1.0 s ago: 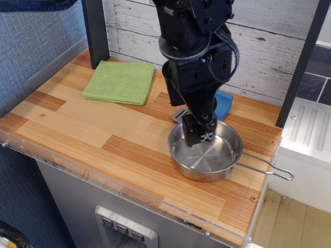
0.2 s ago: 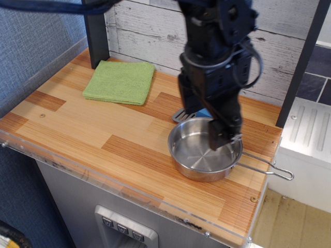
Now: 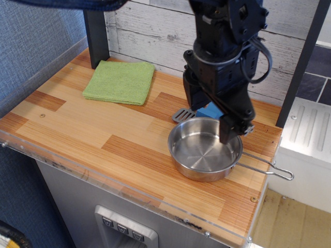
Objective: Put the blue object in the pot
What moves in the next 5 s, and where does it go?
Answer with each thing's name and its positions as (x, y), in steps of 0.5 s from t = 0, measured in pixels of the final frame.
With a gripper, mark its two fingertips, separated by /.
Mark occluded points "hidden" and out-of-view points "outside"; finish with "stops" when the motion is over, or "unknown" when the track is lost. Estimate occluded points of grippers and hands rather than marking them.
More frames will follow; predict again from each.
blue arch block: (215, 109) (215, 109) (215, 109) (215, 109) (215, 109) (217, 109) (216, 107) (223, 89) (235, 74) (229, 100) (215, 126)
black robot gripper: (195, 110)/(224, 143) (197, 101)/(238, 121) (197, 99)/(237, 113) (195, 105)/(231, 117) (195, 112)/(230, 125) (197, 116)/(228, 126) (197, 117)/(224, 126) (204, 98)/(232, 108) (216, 85)/(245, 96) (209, 109)/(239, 125) (194, 133)/(222, 152)

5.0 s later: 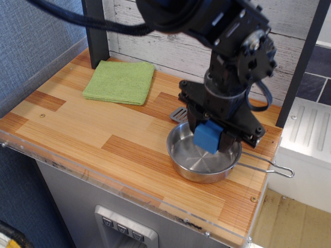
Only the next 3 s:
blue arch block: (215, 126) (214, 142) (209, 148) (206, 151) stops
black robot gripper: (194, 133)/(222, 152) (193, 149)/(220, 167) (189, 153)/(216, 171) (183, 156)/(216, 174) (176, 157)/(214, 176) (185, 118)/(226, 138) (194, 80)/(238, 101)

